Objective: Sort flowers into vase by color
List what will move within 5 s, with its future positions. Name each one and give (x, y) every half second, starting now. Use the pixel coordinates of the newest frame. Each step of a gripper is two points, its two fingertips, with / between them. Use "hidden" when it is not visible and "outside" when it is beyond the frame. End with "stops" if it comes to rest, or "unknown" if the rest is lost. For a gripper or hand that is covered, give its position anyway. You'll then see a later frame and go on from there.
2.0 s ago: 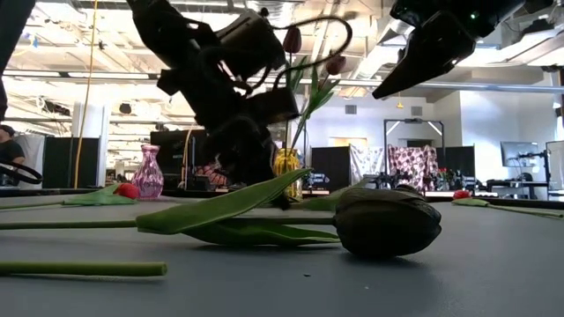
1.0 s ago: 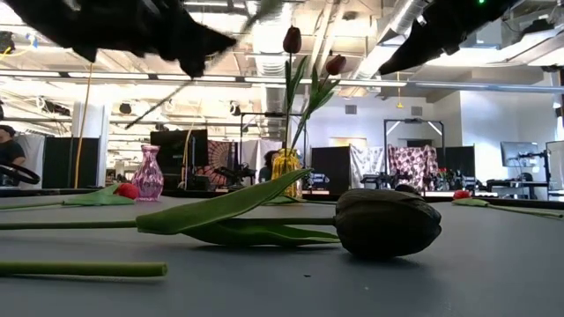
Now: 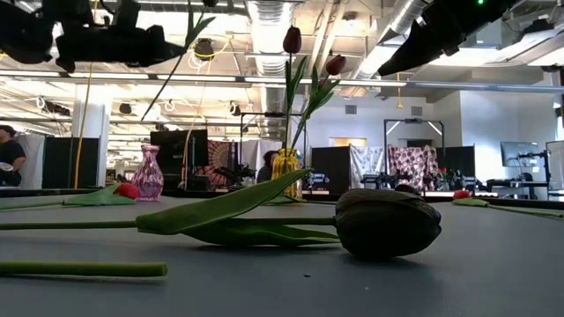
dark tulip with green stem: (187, 47) (192, 69) (192, 79) (192, 86) (191, 93) (186, 99) (176, 104) (168, 106) (162, 106) stops
pink glass vase: (148, 174) (148, 174) (148, 174) (148, 174) (148, 174) (148, 174) (148, 174) (145, 174) (136, 174) (130, 173) (130, 173)
robot's left gripper: (185, 51)/(185, 51) (190, 73)/(190, 73) (190, 83)/(190, 83) (190, 89)/(190, 89) (189, 98)/(189, 98) (188, 98)/(188, 98) (176, 105)/(176, 105) (166, 113)/(166, 113) (159, 115)/(162, 113) (154, 117)/(158, 111) (139, 94)/(144, 85)

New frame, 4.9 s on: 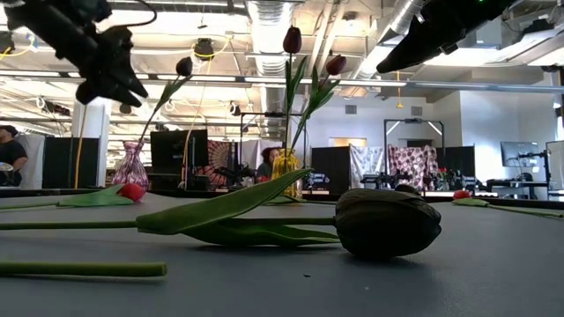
dark tulip with green stem: (247, 220) (247, 220) (247, 220) (247, 220) (247, 220) (247, 220) (248, 219) (222, 149) (197, 79) (171, 9) (165, 23)
robot's left gripper: (140, 104)/(145, 95) (141, 60)/(137, 43) (152, 17)/outside (161, 74)/(133, 48) (154, 158)/(117, 146) (102, 233)/(60, 232) (95, 242)/(87, 244) (196, 115)/(196, 115) outside outside (167, 33)/(167, 33)
robot's right gripper: (376, 70)/(380, 71) (376, 70)/(380, 71) (375, 69)/(379, 71) (375, 69)/(378, 71) (373, 66)/(377, 68) (372, 60)/(374, 65) (371, 60)/(374, 64) (371, 60)/(374, 64) (371, 60)/(374, 64) (371, 63)/(373, 66) (366, 80)/(371, 81)

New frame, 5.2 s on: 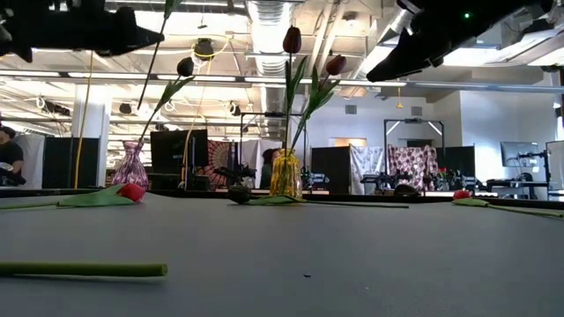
dark tulip with green stem: (163, 28) (165, 47) (164, 58) (164, 67) (163, 76) (161, 84) (159, 93) stops
robot's left gripper: (163, 39)/(163, 39) (162, 58)/(162, 58) (160, 68)/(160, 68) (159, 84)/(159, 84) (158, 93)/(158, 93) (155, 99)/(161, 98) (161, 100)/(167, 97) (148, 104)/(155, 102) (137, 120)/(143, 111) (117, 137)/(121, 126) (145, 96)/(139, 80)
robot's right gripper: (365, 79)/(369, 81) (366, 80)/(370, 82) (366, 80)/(370, 82) (366, 80)/(369, 82) (366, 80)/(369, 82) (366, 80)/(369, 82) (366, 80)/(369, 82) (366, 79)/(369, 82) (370, 127)/(373, 128) (351, 175)/(357, 174) (346, 202)/(353, 201)

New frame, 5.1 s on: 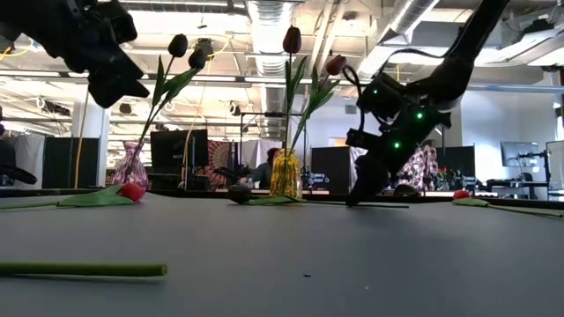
dark tulip with green stem: (301, 201) (298, 198) (295, 118) (292, 43) (285, 4) (284, 6) (282, 7) stops
robot's left gripper: (147, 93)/(141, 78) (149, 93)/(142, 80) (152, 73)/(142, 58) (176, 36)/(165, 21) outside outside outside outside outside outside outside
robot's right gripper: (346, 207)/(353, 205) (353, 214)/(353, 214) (334, 138)/(334, 138) (307, 8)/(307, 9) (288, 3)/(288, 4) (285, 10)/(285, 10) (284, 17)/(284, 17) (284, 20)/(284, 20) (285, 16)/(285, 17) (285, 13)/(285, 14) (285, 13)/(284, 21)

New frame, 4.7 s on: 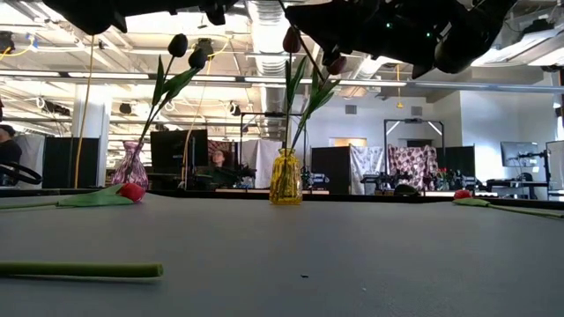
dark tulip with green stem: (283, 6) (263, 13) (181, 27) (128, 36) (119, 38) (116, 40) (118, 46) (121, 58) (124, 73) (126, 84) (126, 87)
robot's left gripper: outside outside (168, 10)/(168, 10) (131, 44)/(131, 44) (121, 43)/(121, 43) (119, 45)/(119, 45) (125, 54)/(125, 54) (125, 58)/(125, 58) (128, 83)/(128, 83) (128, 93)/(129, 93) (131, 92)/(138, 88)
robot's right gripper: (285, 14)/(285, 15) (286, 14)/(283, 29) (286, 22)/(282, 40) stops

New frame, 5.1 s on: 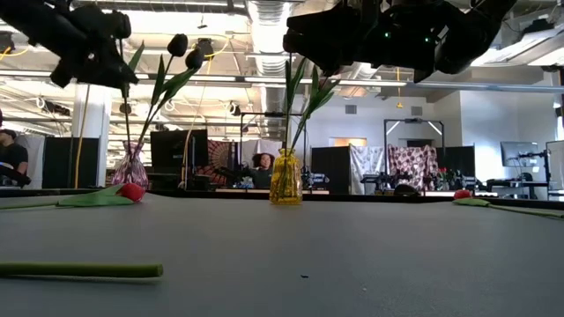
robot's left gripper: (129, 89)/(137, 84) (116, 102)/(123, 100) (101, 103)/(108, 100) (77, 101)/(77, 92) (64, 85)/(55, 65) (14, 133)/(7, 119) (45, 148)/(42, 139) (35, 175)/(34, 173) (41, 187)/(43, 187) (30, 208)/(32, 208) (46, 208)/(46, 207)
robot's right gripper: (286, 23)/(282, 41) (286, 24)/(282, 41) (286, 24)/(282, 41) (286, 26)/(282, 43) (285, 29)/(282, 46) (285, 30)/(282, 46) (285, 30)/(282, 46) (285, 32)/(282, 48) stops

